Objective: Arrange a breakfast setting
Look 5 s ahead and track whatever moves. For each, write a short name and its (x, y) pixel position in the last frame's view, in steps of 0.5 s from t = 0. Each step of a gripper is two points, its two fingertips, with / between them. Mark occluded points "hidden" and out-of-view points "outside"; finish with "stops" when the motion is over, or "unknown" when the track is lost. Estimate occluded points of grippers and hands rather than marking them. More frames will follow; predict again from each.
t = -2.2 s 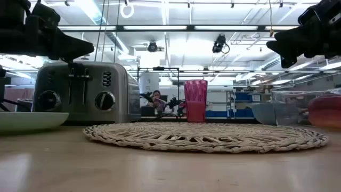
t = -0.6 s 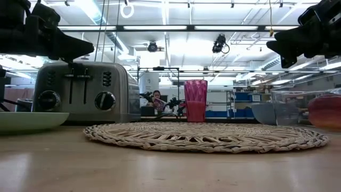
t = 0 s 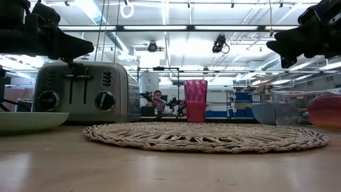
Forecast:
robot's left gripper: (96, 49)/(93, 46) (96, 42)/(92, 38) (95, 21)/(92, 16) outside outside outside outside outside outside stops
robot's right gripper: (272, 29)/(265, 38) (272, 28)/(265, 37) (269, 5)/(264, 16) outside outside outside (246, 38)/(253, 40) (250, 73)/(258, 73) (260, 100)/(269, 98) (265, 108)/(271, 106) (265, 107)/(267, 107)

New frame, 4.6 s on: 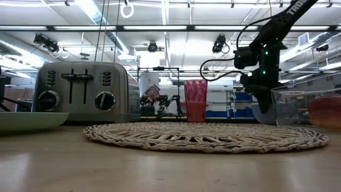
blue bowl: (274, 114) (275, 110) (276, 107) (260, 64) (237, 35) (224, 60) (210, 86) (204, 99) (206, 104) (208, 106) (208, 106)
robot's right gripper: (265, 108)/(270, 106) (265, 107)/(266, 107) (267, 98)/(267, 98) (254, 53)/(254, 53) (245, 15)/(245, 15) (221, 57)/(220, 57) (220, 87)/(220, 87) (224, 92)/(224, 92) (235, 99)/(231, 99) (227, 91)/(217, 91) (237, 54)/(228, 57)

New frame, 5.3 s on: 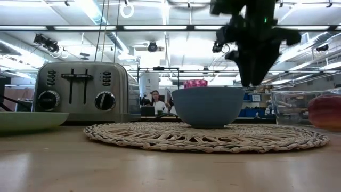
blue bowl: (208, 106) (200, 106) (193, 106) stops
Life cinnamon cereal box: hidden hidden hidden hidden hidden hidden hidden hidden (19, 67) (34, 69) (37, 70)
robot's right gripper: (255, 82)/(246, 84) (240, 96)/(234, 96) (239, 87)/(233, 88) (240, 39)/(238, 42) (249, 12)/(246, 17) outside/(255, 4) outside/(251, 6) (253, 1)/(249, 6) (252, 1)/(248, 7) (250, 5)/(247, 11) outside

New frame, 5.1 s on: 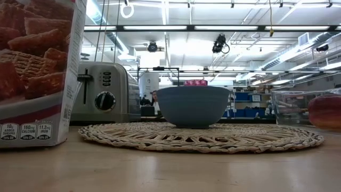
Life cinnamon cereal box: (38, 70) (37, 74) (54, 44) (73, 40) (93, 37) (110, 39) (129, 33) hidden hidden hidden hidden

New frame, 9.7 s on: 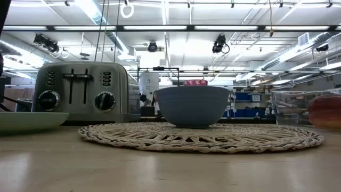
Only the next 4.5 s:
robot's left gripper: outside outside outside outside outside outside outside (155, 3)/outside (138, 7)/outside (136, 66)/(159, 57)

